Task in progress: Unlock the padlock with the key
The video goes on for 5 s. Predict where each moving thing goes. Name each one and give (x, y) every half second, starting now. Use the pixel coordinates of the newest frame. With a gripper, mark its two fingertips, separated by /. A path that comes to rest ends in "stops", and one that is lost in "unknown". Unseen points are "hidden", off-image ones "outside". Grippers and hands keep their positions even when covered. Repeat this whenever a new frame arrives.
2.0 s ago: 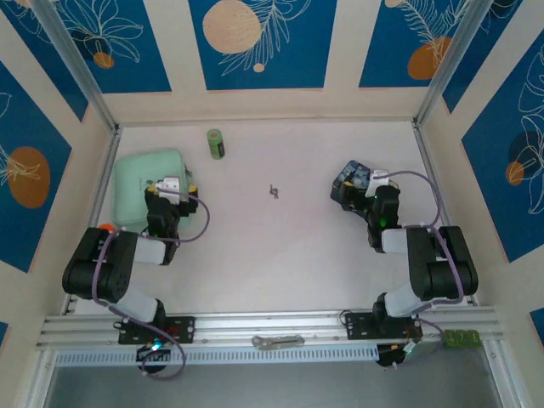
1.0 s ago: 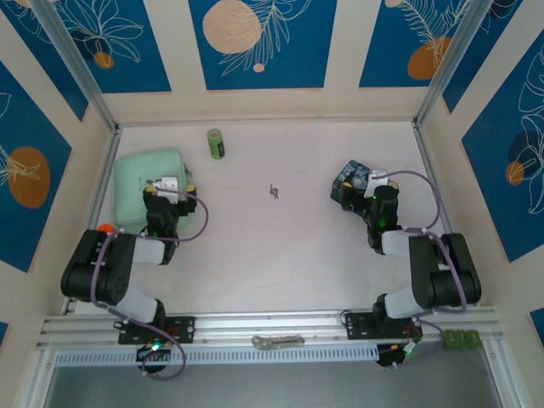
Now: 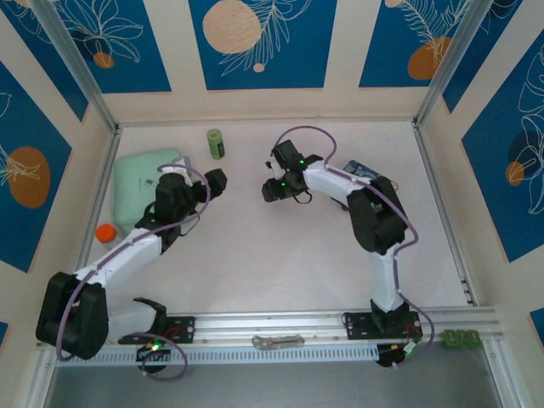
robot's left gripper: (197, 182)/(221, 173) (206, 193)/(228, 184) (206, 192)/(228, 182) (222, 187)/(240, 178) (260, 183)/(267, 180) (271, 186)/(276, 186) (266, 188)/(273, 187) (266, 188)/(274, 185) (266, 188)/(272, 185) (270, 186)/(271, 186) (266, 186)/(266, 186)
robot's right gripper: (269, 197)/(282, 193) (268, 195)/(281, 189) (273, 191)/(275, 190) (282, 201)/(284, 200) (273, 196)/(273, 196) (273, 194)/(273, 194) (274, 197)/(274, 197) (273, 195)/(273, 195) (273, 196)/(273, 196) (271, 196)/(271, 196) (279, 188)/(293, 179)

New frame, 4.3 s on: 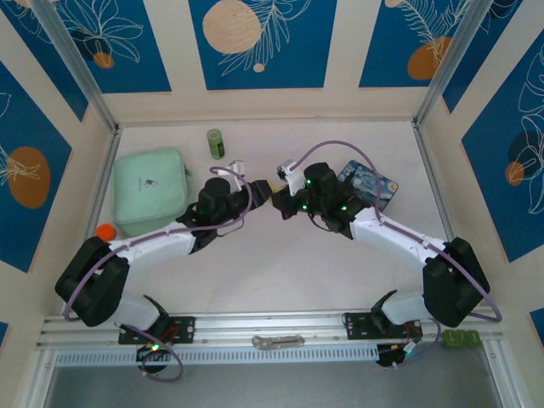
blue Starry Night tin box: (364, 190) (364, 190) (364, 190) (364, 190) (338, 186) (306, 186) (291, 188) stops
small dark padlock: hidden hidden hidden (348, 207) (332, 206) (311, 207) (299, 207) stops
robot's left gripper: (268, 187)/(272, 185) (268, 187)/(268, 187) (273, 184)/(273, 184) (275, 185)/(275, 185) (270, 189)/(270, 189) (266, 190)/(266, 190) (268, 190)/(268, 190) (276, 180)/(276, 180) (275, 178)/(275, 178) (272, 177)/(272, 177) (270, 176)/(270, 176)
robot's right gripper: (272, 195)/(272, 195) (268, 201)/(281, 192) (311, 167)/(330, 170) (386, 174)/(405, 193) (361, 177)/(382, 188) (303, 175)/(323, 172) (300, 163)/(324, 158) (281, 190)/(286, 188) (276, 187)/(278, 186) (274, 190)/(276, 188) (272, 191)/(273, 190)

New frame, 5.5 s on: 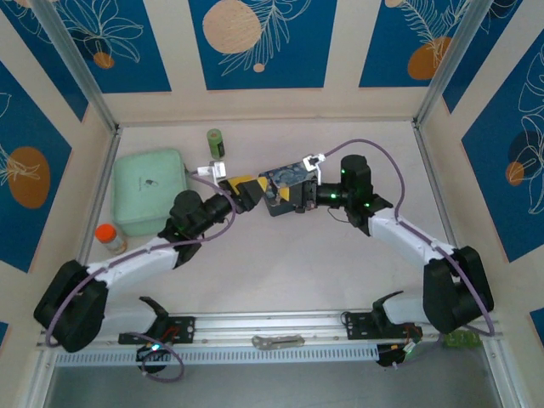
small metal keys on a ring: (277, 195) (315, 195) (338, 195) (340, 196) (338, 196) (337, 196) (331, 209) (323, 215) (318, 213) (316, 210) (314, 207)
blue Starry Night tin box: (291, 188) (291, 188) (290, 184) (288, 181) (290, 177) (293, 173) (294, 175) (297, 175) (305, 178) stops
small dark padlock: (299, 207) (299, 207) hidden hidden hidden hidden hidden (303, 195) stops
robot's left gripper: (250, 177)/(264, 179) (261, 202)/(278, 203) (290, 211)/(308, 212) (279, 203)/(296, 203) (276, 198)/(293, 199) (290, 197)/(300, 197) (294, 199)/(298, 199) (300, 195)/(300, 195) (306, 187)/(306, 187) stops
robot's right gripper: (282, 192)/(282, 192) (313, 196)/(313, 196) (343, 199)/(343, 199) (343, 199)/(343, 199) (341, 199)/(341, 199) (341, 197)/(341, 197) (337, 203)/(337, 203) (326, 216)/(326, 216) (322, 216)/(322, 216) (318, 209)/(318, 209) (319, 205)/(319, 205)

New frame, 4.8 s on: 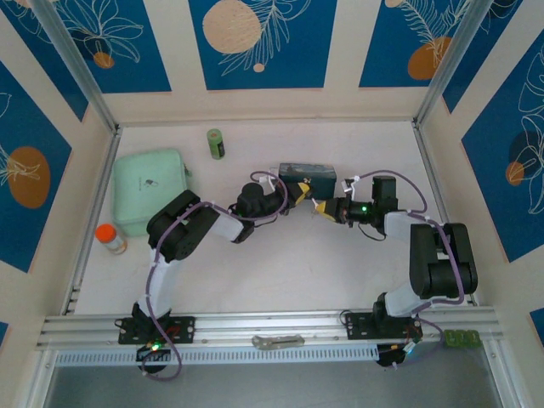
small metal keys on a ring: (314, 207) (314, 206) (314, 204) (313, 203) (312, 202) (312, 199) (311, 197) (310, 196) (309, 195) (308, 196) (310, 201)
robot's right gripper: (318, 209)/(318, 209) (318, 205)/(318, 205) (317, 205)/(317, 205) (317, 206)/(317, 206) (315, 205)/(315, 205) (317, 201)/(317, 201) (314, 199)/(314, 199) (312, 197)/(312, 197) (314, 196)/(314, 196) (309, 194)/(309, 194) (309, 196)/(309, 196)

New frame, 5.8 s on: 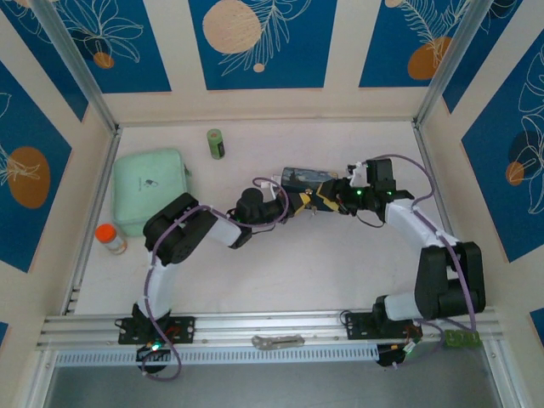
robot's right gripper: (318, 193)/(325, 201) (310, 207)/(319, 206) (309, 210)/(316, 207) (308, 212)/(314, 208) (309, 216)/(315, 212) (309, 210)/(312, 207) (308, 209)/(310, 208) (306, 208)/(307, 208) (307, 207)/(307, 207) (304, 205)/(312, 206) (308, 204)/(318, 201)

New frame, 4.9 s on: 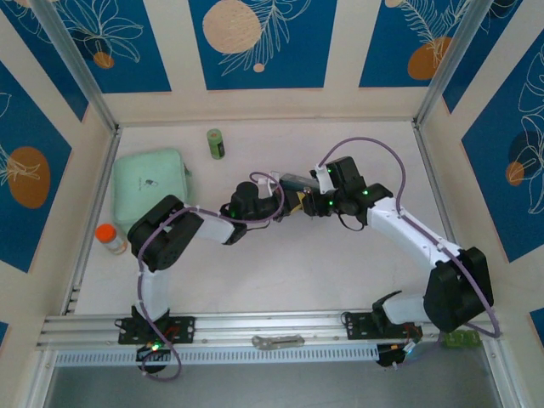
small metal keys on a ring: (309, 212) hidden hidden hidden hidden hidden (306, 212) (307, 218) (301, 232) stops
small dark padlock: (303, 200) hidden hidden hidden hidden hidden (302, 201) (302, 206) (294, 222) (290, 225) (290, 225)
robot's left gripper: (305, 200)/(305, 200) (305, 201)/(305, 201) (304, 201)/(304, 201) (301, 197)/(301, 197) (299, 194)/(299, 194) (300, 199)/(300, 198) (302, 201)/(302, 201) (303, 204)/(303, 204) (293, 219)/(293, 219) (280, 223)/(290, 218) (280, 217)/(290, 214)
robot's right gripper: (308, 205)/(318, 202) (306, 211)/(314, 208) (306, 212)/(314, 206) (306, 205)/(308, 203) (307, 200)/(307, 200) (306, 206)/(306, 206) (305, 209)/(305, 209) (309, 198)/(320, 196) (323, 198)/(338, 201) stops

